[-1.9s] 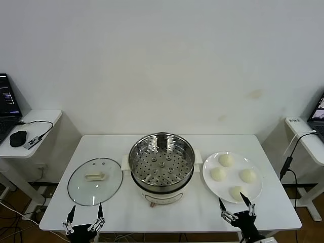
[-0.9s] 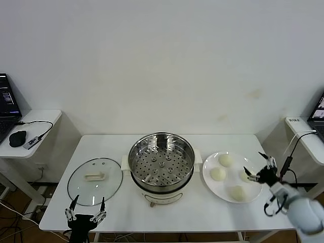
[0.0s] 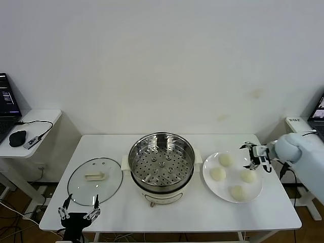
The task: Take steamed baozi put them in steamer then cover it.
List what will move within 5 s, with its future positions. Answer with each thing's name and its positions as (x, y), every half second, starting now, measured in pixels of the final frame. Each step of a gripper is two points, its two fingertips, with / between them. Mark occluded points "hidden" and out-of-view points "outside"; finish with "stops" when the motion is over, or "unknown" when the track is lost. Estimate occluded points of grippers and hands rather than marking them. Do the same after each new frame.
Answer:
white baozi: (226, 160) (226, 160) (226, 160) (225, 160) (228, 157) (224, 137) (193, 125) (164, 137) (156, 145) (159, 148) (159, 147)
robot's left gripper: (73, 195)/(98, 196) (70, 194)/(95, 196) (68, 194)/(93, 195) (67, 194)/(93, 196) (66, 194)/(92, 196) (70, 193)/(95, 195) (69, 194)/(94, 195) (66, 192)/(91, 192) stops
robot's right gripper: (241, 153)/(244, 170) (233, 152)/(236, 168) (227, 153)/(231, 169) (226, 156)/(228, 167) (229, 152)/(231, 163) (222, 129)/(225, 140) (183, 119)/(189, 131) (157, 137)/(167, 145) (153, 145)/(164, 150) (154, 146)/(167, 152) (156, 138)/(172, 147)

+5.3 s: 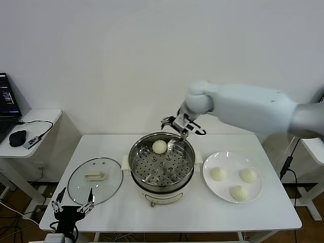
white baozi: (218, 174) (218, 174) (218, 174) (218, 174) (218, 174) (219, 166) (219, 155) (212, 146) (176, 143) (154, 150) (145, 159)
robot's left gripper: (66, 189)/(92, 190) (68, 184)/(93, 186) (65, 184)/(90, 186) (58, 182)/(84, 184) (54, 182)/(81, 183) (54, 182)/(80, 183) (54, 181)/(81, 182) (57, 178)/(83, 180) (56, 178)/(83, 179) stops
robot's right gripper: (171, 128)/(185, 142) (214, 137)/(223, 156) (230, 156)/(237, 175) (225, 165)/(230, 183) (218, 167)/(222, 182) (217, 168)/(221, 181) (223, 159)/(226, 170) (211, 134)/(213, 147) (172, 133)/(173, 146) (151, 150)/(152, 163) (145, 154)/(145, 167)

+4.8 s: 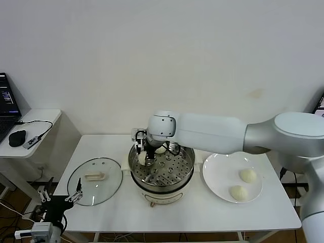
white baozi: (239, 193) (239, 193) (239, 193) (239, 193) (239, 193) (239, 193) (239, 193) (239, 193) (241, 186) (230, 162) (200, 142)
robot's left gripper: (54, 178)/(80, 179) (54, 178)/(81, 179) (56, 177)/(82, 178) (60, 177)/(86, 179) (62, 181)/(87, 183) (59, 184)/(85, 185) (59, 184)/(84, 185) (60, 184)/(85, 185) (60, 183)/(85, 185) (62, 181)/(88, 183) (59, 181)/(85, 183)
robot's right gripper: (146, 153)/(147, 166) (145, 150)/(146, 168) (169, 141)/(174, 159) (217, 146)/(224, 165) (240, 168)/(247, 187) (242, 183)/(249, 202) (241, 185)/(246, 202) (241, 188)/(245, 201) (242, 183)/(245, 194) (234, 154)/(236, 164) (198, 135)/(201, 146)

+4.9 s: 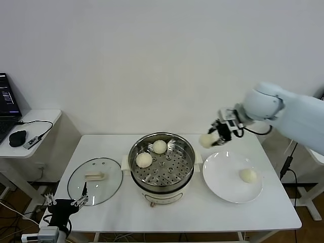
white baozi: (208, 140) (172, 150) (161, 166) (157, 173) stops
white baozi: (248, 176) (248, 176) (248, 176) (248, 176) (248, 176) (248, 176) (248, 176) (248, 176) (248, 176) (248, 176) (243, 170)
robot's left gripper: (60, 181)/(86, 183) (55, 182)/(82, 183) (54, 181)/(81, 181) (55, 181)/(82, 182) (56, 180)/(83, 181) (54, 178)/(81, 180) (59, 176)/(86, 179) (60, 179)/(86, 181) (55, 182)/(82, 184) stops
robot's right gripper: (207, 135)/(210, 146) (170, 148)/(177, 157) (155, 167)/(164, 173) (154, 170)/(165, 175) (151, 164)/(170, 172) (171, 144)/(186, 160) (219, 144)/(226, 164) (246, 158)/(251, 177) (250, 163)/(254, 181) (250, 168)/(253, 183) (250, 171)/(252, 183)

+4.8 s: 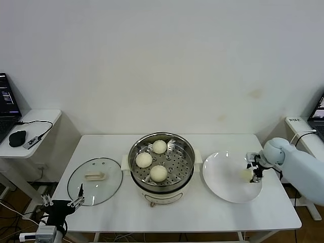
white baozi: (248, 176) (236, 162) (223, 147) (209, 138) (189, 148) (172, 156) stops
robot's left gripper: (56, 183)/(82, 184) (56, 182)/(82, 184) (58, 179)/(84, 182) (59, 180)/(85, 182) (57, 179)/(83, 181) (57, 179)/(83, 181) (58, 179)/(84, 180) (60, 178)/(86, 179) (66, 178)/(90, 179) (67, 179)/(90, 183) (73, 176)/(86, 188)
robot's right gripper: (250, 170)/(252, 183) (252, 171)/(254, 181) (245, 150)/(247, 161) (207, 132)/(209, 144) (179, 145)/(180, 157) (176, 152)/(176, 164) (175, 148)/(176, 165) (175, 139)/(175, 158) (184, 127)/(176, 145) (216, 125)/(198, 136) (267, 158)/(244, 162)

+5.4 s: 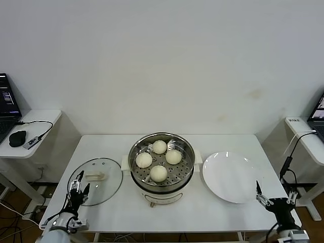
glass lid with cream handle: (95, 182) (95, 182) (95, 180) (96, 179) (96, 179) (92, 179) (77, 172) (81, 164) (117, 160) (147, 155) (157, 155)
robot's left gripper: (83, 173)/(90, 185) (90, 165)/(94, 178) (91, 159)/(94, 172) (92, 159)/(94, 169) (95, 163)/(95, 166) (93, 164)/(94, 165) (76, 157)/(76, 158) (71, 145)/(72, 146) (110, 141)/(111, 142) (143, 137)/(143, 138) (157, 135)/(157, 136)
robot's right gripper: (284, 179)/(259, 181) (289, 191)/(264, 192) (289, 197)/(264, 197) (285, 199)/(260, 200) (283, 200)/(259, 201) (282, 199)/(257, 201) (275, 196)/(251, 198) (270, 194)/(247, 197) (262, 192)/(240, 196) (255, 191)/(234, 196) (254, 193)/(233, 198)

